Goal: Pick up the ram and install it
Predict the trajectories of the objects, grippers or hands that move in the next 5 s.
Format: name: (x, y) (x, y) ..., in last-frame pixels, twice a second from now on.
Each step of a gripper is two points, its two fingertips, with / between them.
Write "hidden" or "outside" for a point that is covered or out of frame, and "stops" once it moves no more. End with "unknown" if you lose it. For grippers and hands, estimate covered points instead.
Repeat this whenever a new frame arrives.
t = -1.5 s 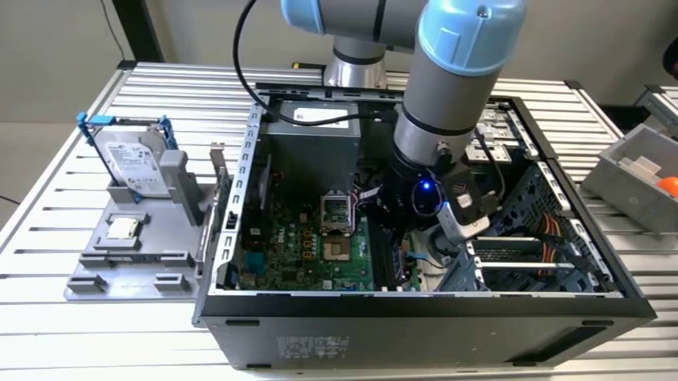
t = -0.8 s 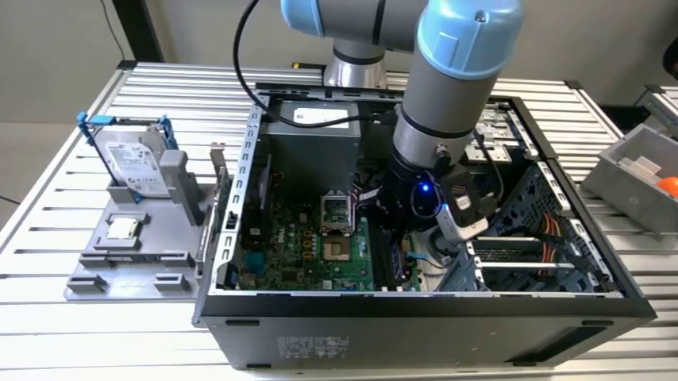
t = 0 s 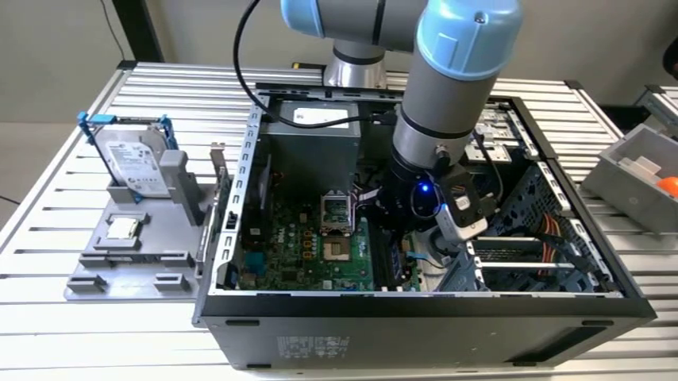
gripper: (393, 241)/(393, 241) (393, 241)/(393, 241) (393, 241)/(393, 241) (393, 241)/(393, 241) (393, 241)/(393, 241) (394, 241)/(394, 241) (394, 241)/(394, 241) (394, 242)/(394, 242) (393, 244)/(393, 244) (393, 244)/(393, 244) (419, 239)/(370, 239)

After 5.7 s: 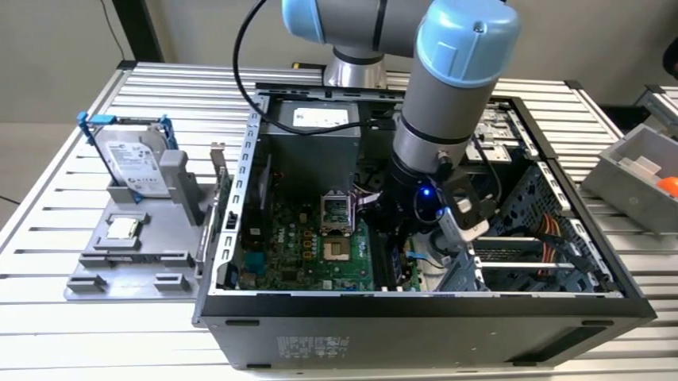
gripper: (423, 239)/(366, 238) (425, 234)/(367, 234) (427, 231)/(368, 230) (428, 229)/(369, 229) (428, 228)/(369, 227) (428, 227)/(369, 227) (428, 227)/(369, 226) (429, 225)/(369, 225) (430, 223)/(370, 222) stops

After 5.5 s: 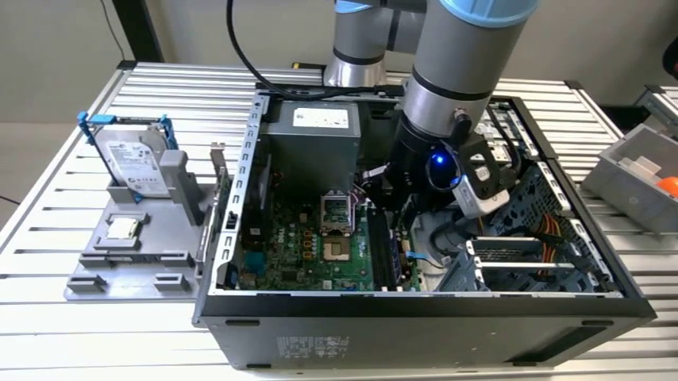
gripper: (432, 219)/(371, 218) (400, 224)/(400, 224) stops

